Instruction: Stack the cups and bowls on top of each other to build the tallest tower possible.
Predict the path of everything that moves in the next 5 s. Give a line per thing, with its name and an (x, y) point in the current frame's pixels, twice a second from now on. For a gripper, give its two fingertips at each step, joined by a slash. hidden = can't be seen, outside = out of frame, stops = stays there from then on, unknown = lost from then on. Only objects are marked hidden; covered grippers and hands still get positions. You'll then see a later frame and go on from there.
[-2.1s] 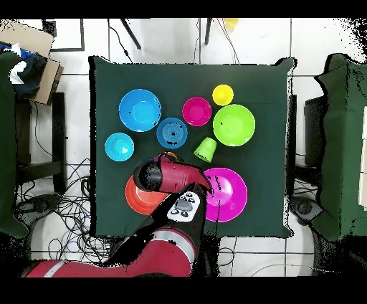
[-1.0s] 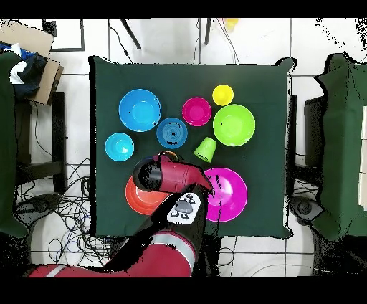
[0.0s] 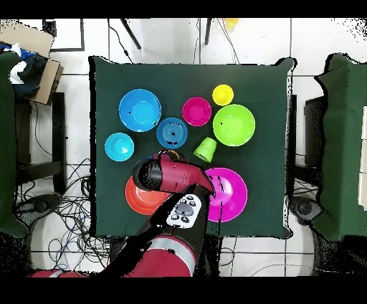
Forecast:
gripper: (177, 154)/(186, 159) (177, 154)/(186, 159) (177, 154)/(186, 159) (177, 154)/(186, 159) (177, 154)/(187, 159) (177, 154)/(187, 159) (177, 153)/(187, 159) (177, 151)/(187, 156) (177, 151)/(187, 156) (178, 152)/(188, 157) (182, 147)/(192, 153)

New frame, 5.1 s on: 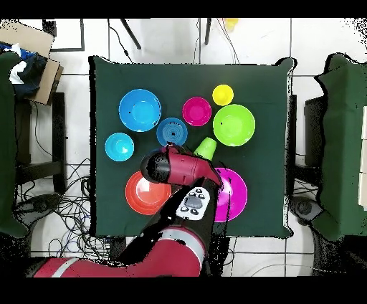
green cup: (206, 150) (210, 151) (216, 153) (219, 153) stops
gripper: (183, 147)/(193, 152) (185, 148)/(194, 153) (185, 147)/(194, 152) (185, 145)/(194, 151) (175, 146)/(184, 151) (155, 152)/(165, 158) (158, 156)/(167, 162) (176, 158)/(185, 165) (205, 160)/(214, 167) stops

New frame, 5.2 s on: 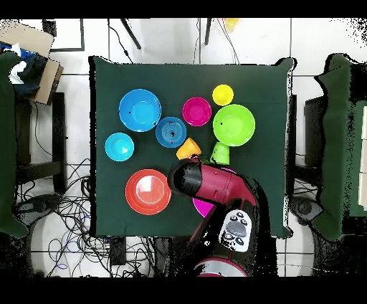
gripper: (204, 161)/(213, 168) (202, 162)/(211, 169) (201, 165)/(210, 171) (201, 167)/(210, 173) (201, 167)/(209, 173) (206, 166)/(215, 171) (217, 164)/(226, 170) (218, 163)/(227, 169) (217, 161)/(227, 167) stops

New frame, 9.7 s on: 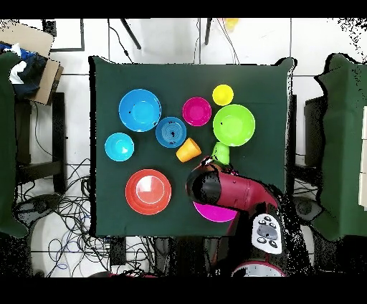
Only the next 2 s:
gripper: (222, 163)/(222, 163) (220, 162)/(220, 162) (217, 162)/(217, 162) (213, 163)/(214, 163) (209, 160)/(218, 166)

